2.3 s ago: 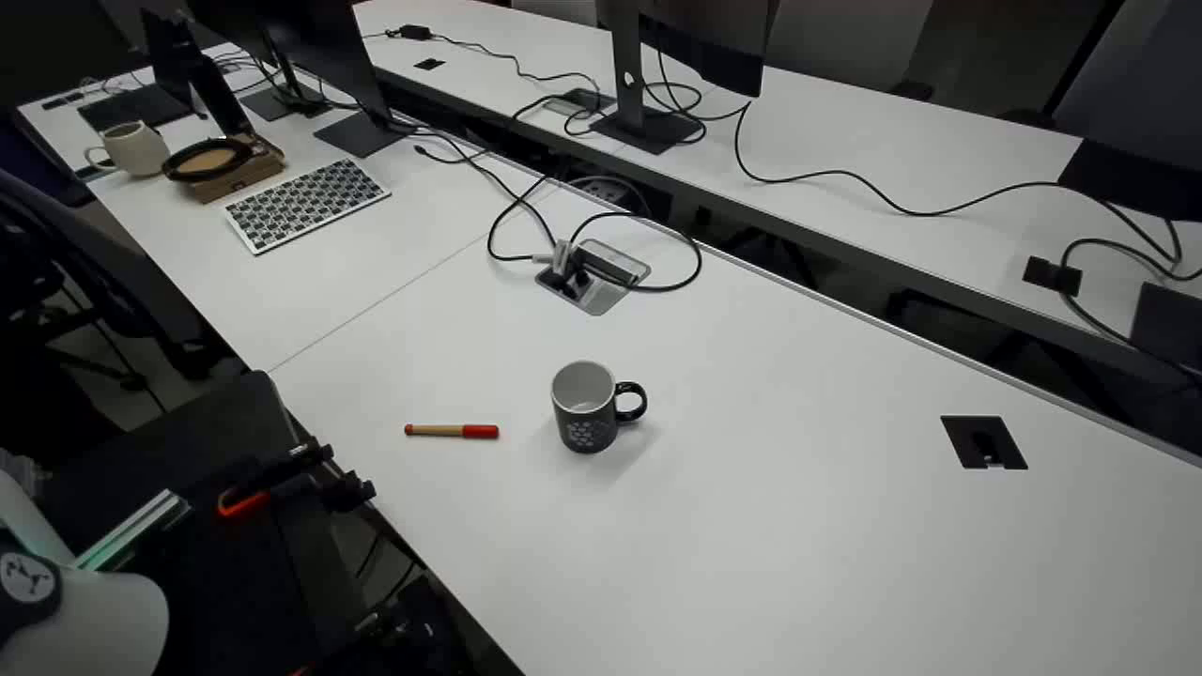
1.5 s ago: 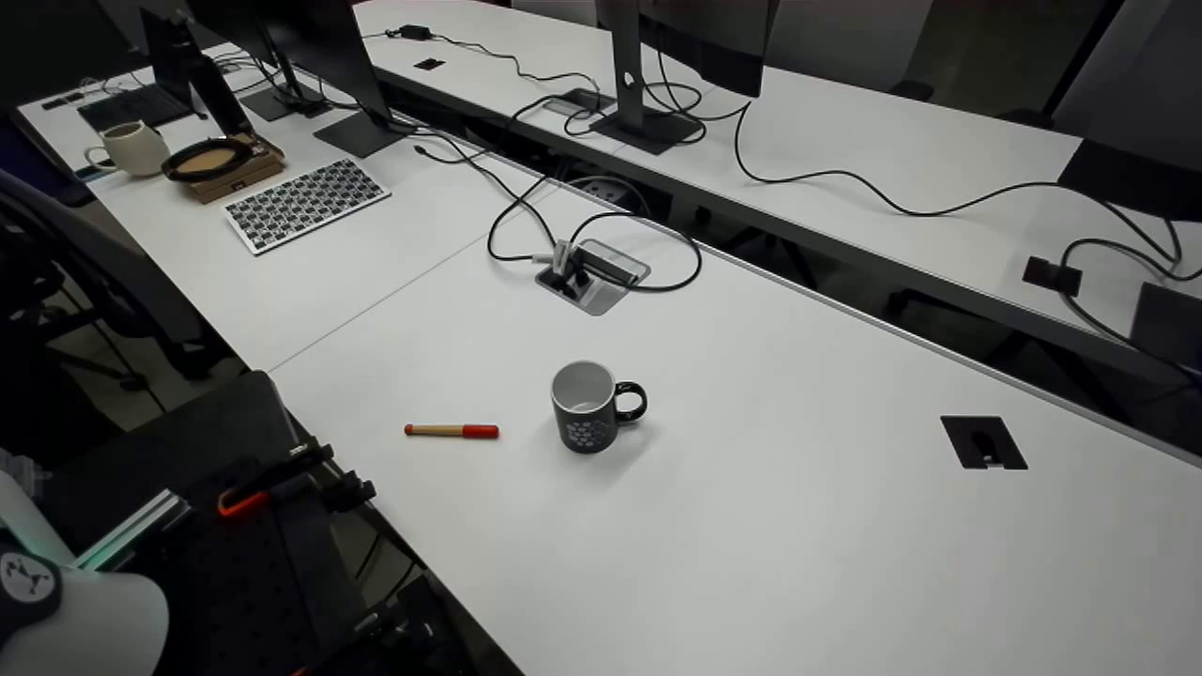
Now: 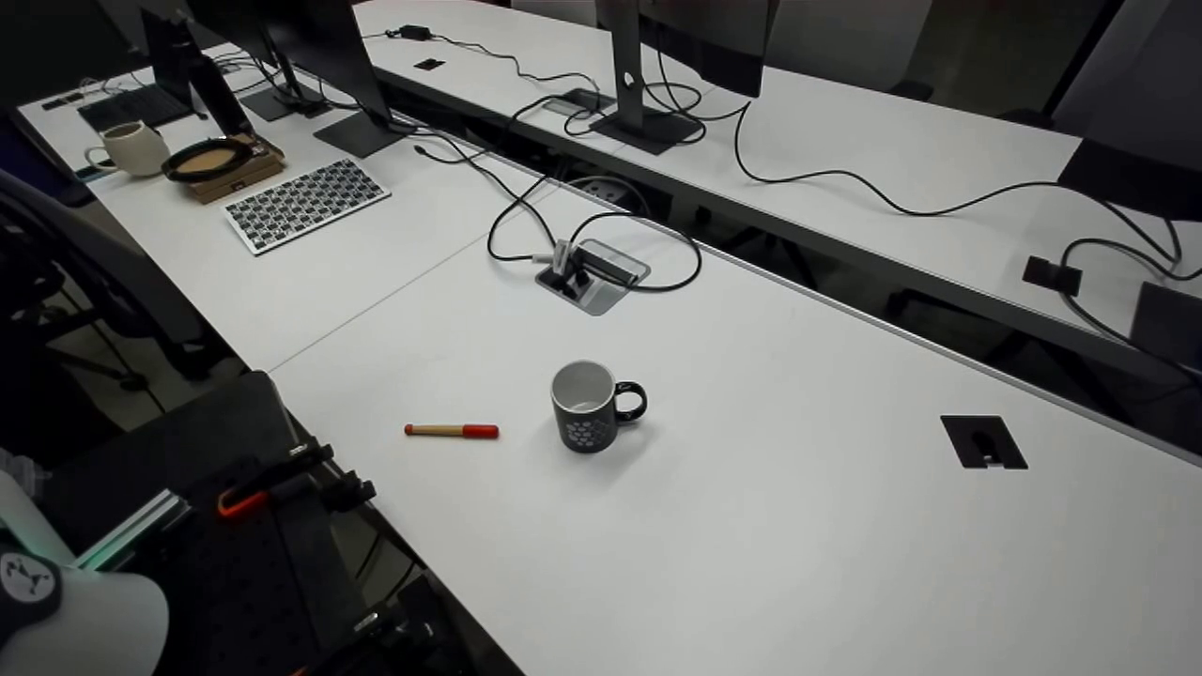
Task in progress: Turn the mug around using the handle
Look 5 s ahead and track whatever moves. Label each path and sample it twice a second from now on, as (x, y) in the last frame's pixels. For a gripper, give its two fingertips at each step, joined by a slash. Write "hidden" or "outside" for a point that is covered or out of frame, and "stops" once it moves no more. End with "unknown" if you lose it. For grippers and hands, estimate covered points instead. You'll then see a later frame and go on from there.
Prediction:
gripper: outside outside (287, 112)/(268, 84) (287, 107)/(268, 78) (376, 171)/(363, 130) (473, 227)/(469, 179) (516, 249)/(516, 204) (533, 268)/(535, 223) (575, 317)/(576, 274) (600, 332)/(600, 293) (623, 328)/(624, 311)

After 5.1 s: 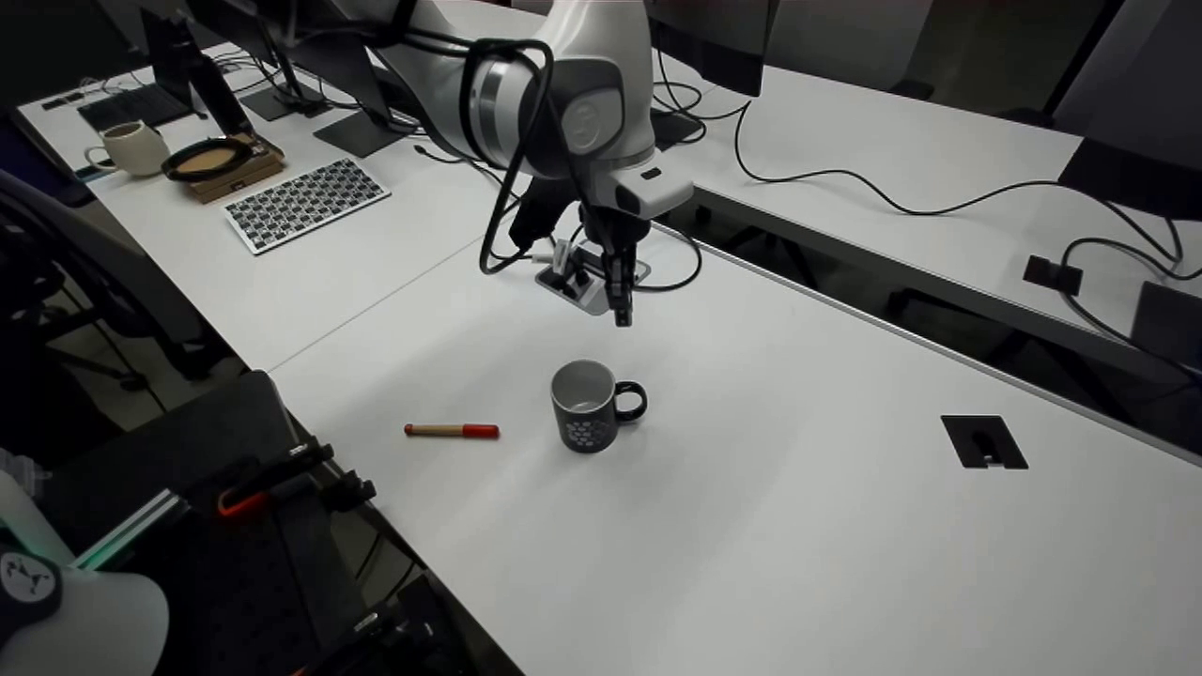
gripper: (626, 326)/(627, 313) (634, 324)/(634, 323) (636, 326)/(636, 326) (632, 333)/(632, 333) (636, 351)/(636, 351) (647, 367)/(647, 367) (652, 380)/(653, 379) (655, 383)/(655, 382) (651, 384)/(651, 383) (647, 385)/(647, 385) (639, 399)/(639, 398)

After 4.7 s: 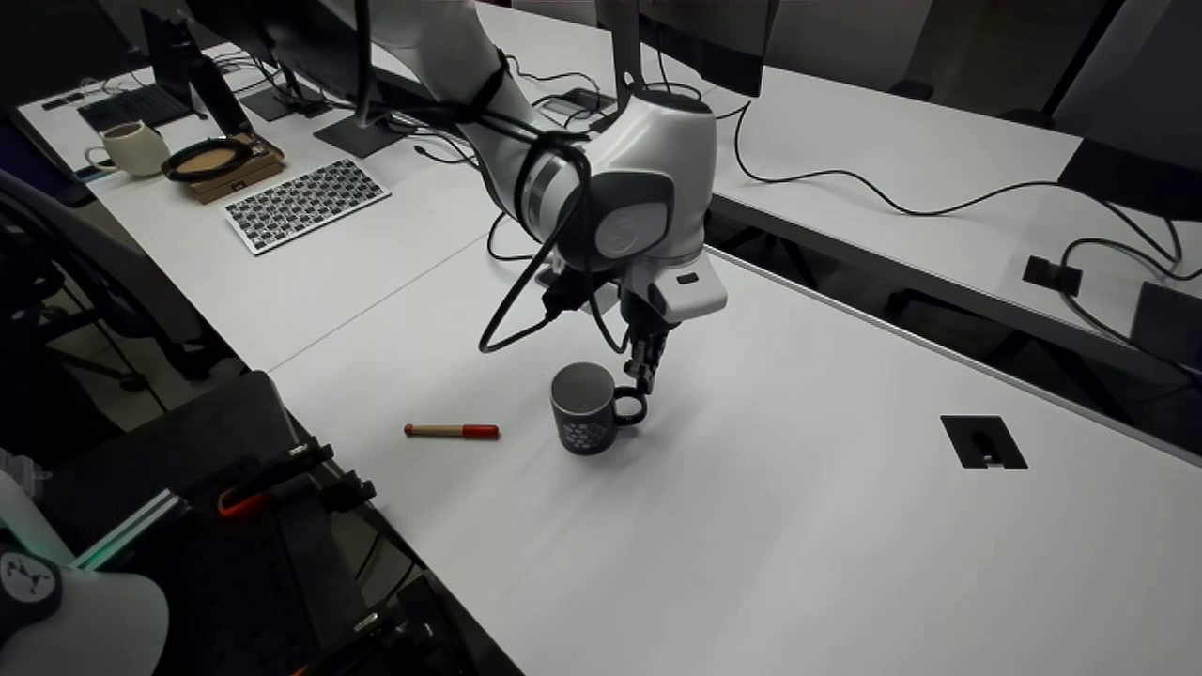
black mug: (592, 407) (591, 409) (590, 411) (590, 413) (590, 415) (589, 415) (586, 417) (582, 420) (580, 423) stops
gripper: (646, 391)/(646, 391) (634, 405)/(634, 405) (633, 417)/(634, 417) (643, 414)/(644, 413) (643, 415)/(644, 415) (641, 418)/(641, 417) (636, 421)/(637, 420) (629, 425)/(629, 425) (620, 430)/(620, 429) (615, 430)/(615, 430) (608, 439)/(608, 438)

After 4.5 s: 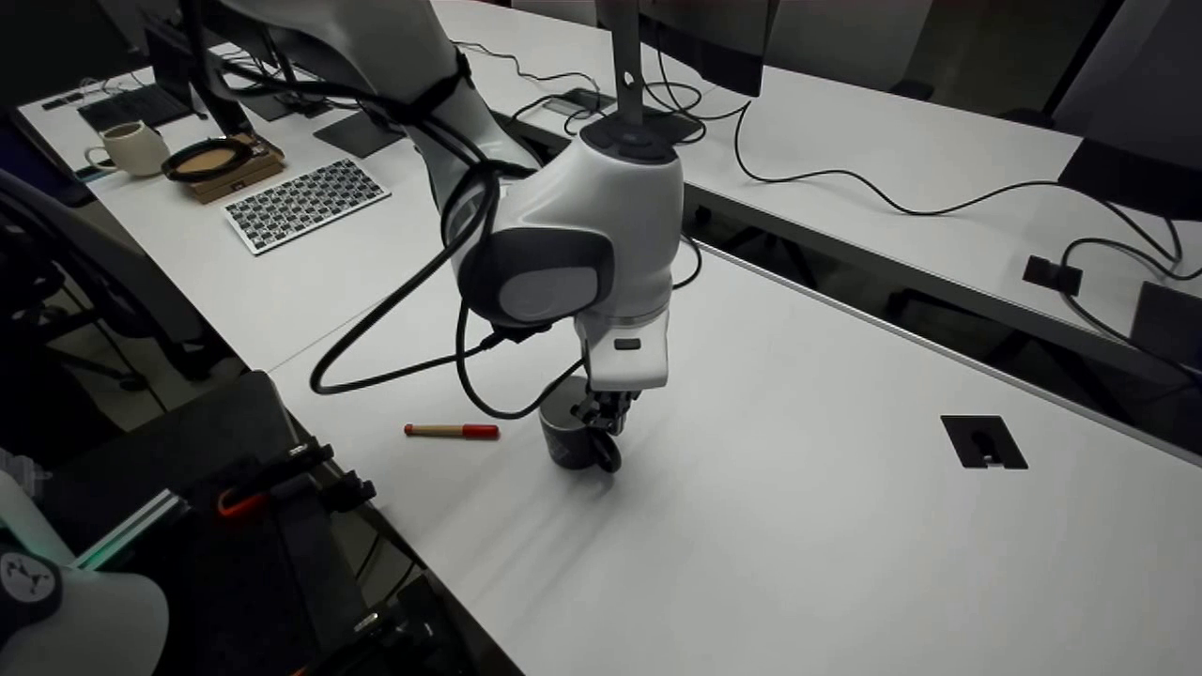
gripper: (614, 431)/(615, 430) (607, 440)/(608, 439) (605, 452)/(605, 451) (600, 465)/(600, 464) (594, 474)/(594, 474) (587, 479)/(587, 478) (575, 466)/(576, 465) (567, 465)/(568, 465) (553, 455)/(554, 455) stops

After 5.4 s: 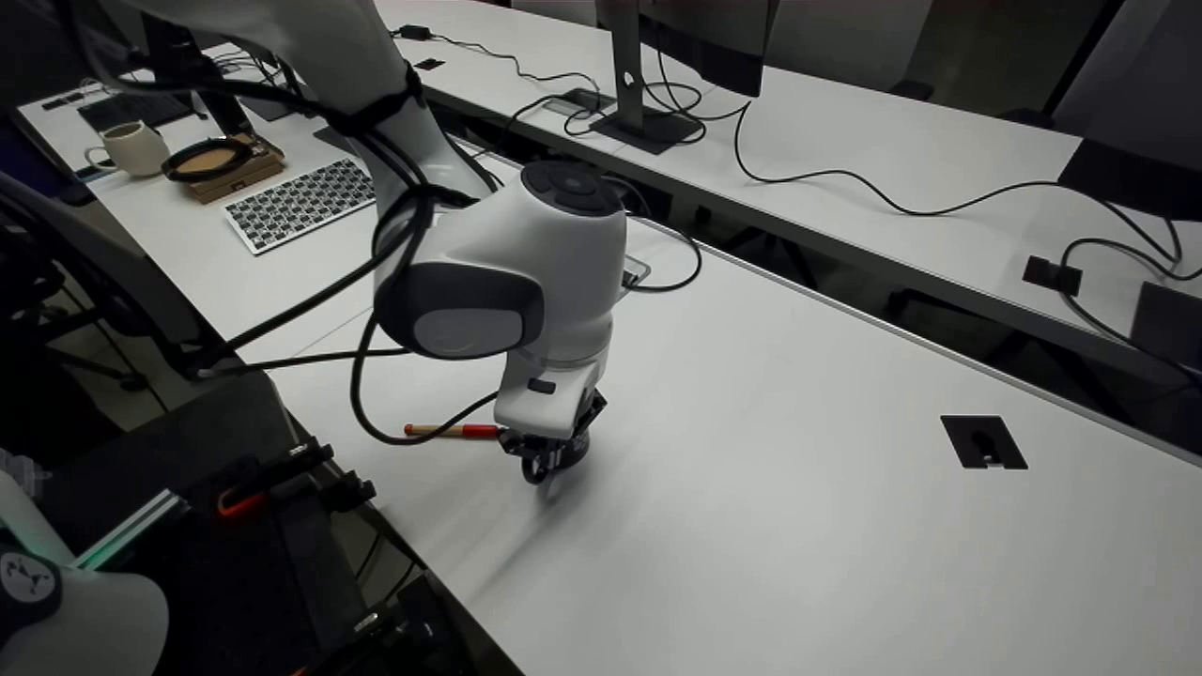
black mug: (556, 426) (556, 426) (555, 426) (551, 424) (548, 422) (545, 421) (542, 419) (540, 414) (538, 409) stops
gripper: (551, 462)/(551, 462) (550, 461)/(551, 461) (543, 468)/(543, 467) (531, 466)/(531, 466) (524, 462)/(524, 462) (523, 453)/(524, 452) (516, 443)/(516, 443) (506, 433)/(507, 433) (496, 421)/(496, 421) (492, 417)/(492, 417) (489, 411)/(490, 411)

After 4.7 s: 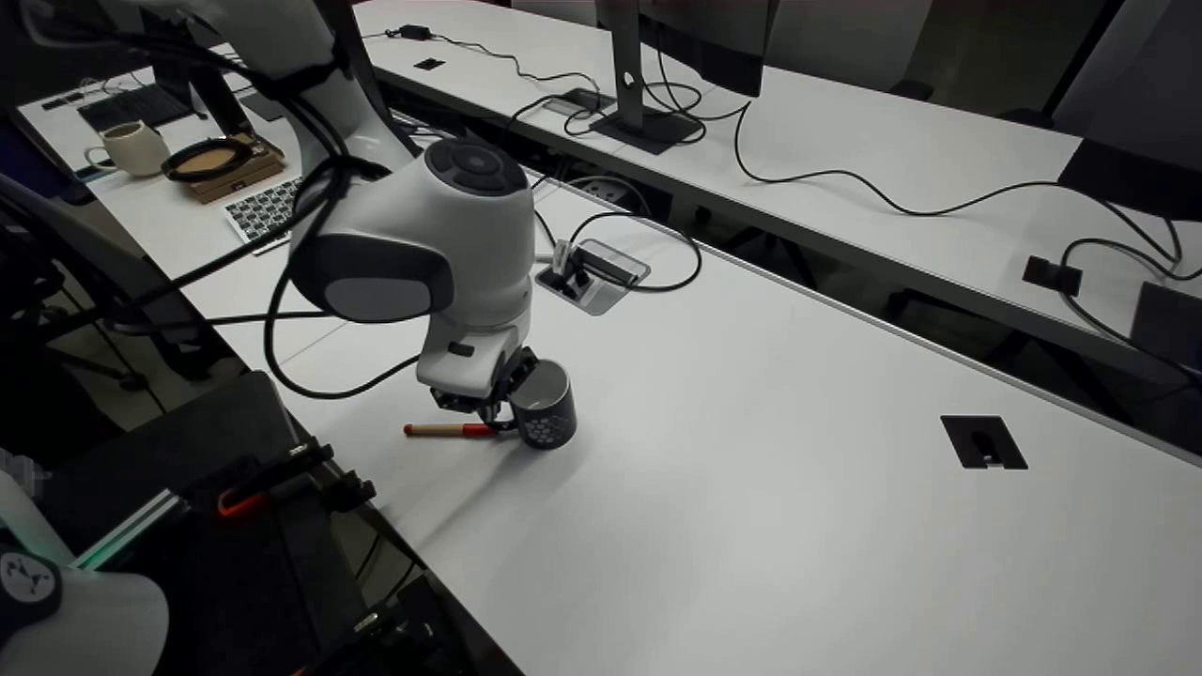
gripper: (490, 415)/(491, 415) (490, 408)/(490, 408) (489, 403)/(490, 403) (487, 398)/(488, 398) (491, 391)/(491, 391) (498, 383)/(499, 383) (511, 364)/(511, 364) (547, 320)/(547, 319) (583, 300)/(583, 300) stops

